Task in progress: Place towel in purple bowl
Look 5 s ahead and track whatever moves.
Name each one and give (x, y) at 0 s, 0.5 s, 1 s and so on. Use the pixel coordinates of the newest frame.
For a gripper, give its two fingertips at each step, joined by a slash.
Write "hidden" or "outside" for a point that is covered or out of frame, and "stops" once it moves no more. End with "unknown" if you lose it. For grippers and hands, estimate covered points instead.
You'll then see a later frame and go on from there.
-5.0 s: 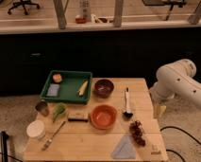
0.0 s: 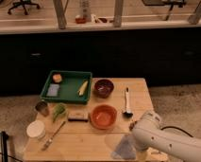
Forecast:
folded blue-grey towel: (125, 149) (125, 149) (125, 149) (125, 149) (125, 149) (124, 149) (124, 148) (124, 145) (125, 142) (125, 139) (125, 136)
robot's right gripper: outside/(129, 137) outside/(128, 139) outside/(128, 140) outside/(127, 141) outside/(125, 140) outside/(121, 140) (130, 156)/(121, 144) (127, 151)/(126, 149) (127, 145)/(125, 144) (127, 141)/(126, 139) (129, 135)/(128, 133)

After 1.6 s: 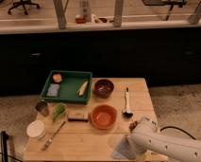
folded blue-grey towel: (125, 149) (125, 149) (124, 149) (124, 148) (124, 145) (125, 141) (125, 138) (125, 135) (123, 130) (121, 126) (119, 121)
robot's right gripper: outside/(127, 141) outside/(125, 140) outside/(121, 140) (128, 154)/(122, 144) (127, 151)/(126, 149) (127, 145)/(126, 144) (127, 140)/(126, 139) (128, 135)/(127, 134) (124, 131)/(123, 129) (120, 127)/(119, 125) (117, 122)/(116, 121)

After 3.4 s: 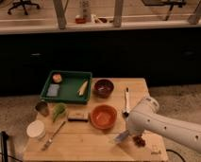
folded blue-grey towel: (125, 136) (123, 131) (121, 127) (120, 122) (118, 118) (116, 113) (114, 109) (112, 105) (110, 100) (108, 96) (106, 91)
robot's right gripper: (129, 135)/(128, 133) (124, 132)/(123, 130) (120, 128)/(119, 127) (118, 123)/(117, 122) (116, 118)/(115, 117) (114, 112)/(113, 111) (113, 106)/(112, 105) (115, 101)/(114, 100) (115, 96)/(114, 95) (113, 94)/(113, 93) (113, 92)/(113, 91)

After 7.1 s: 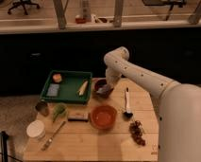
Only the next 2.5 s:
robot's right gripper: (110, 89)/(109, 88) (109, 89)/(108, 88) (109, 89)/(108, 88) (109, 89)/(108, 88) (108, 88)/(107, 87) (106, 87)/(105, 86)

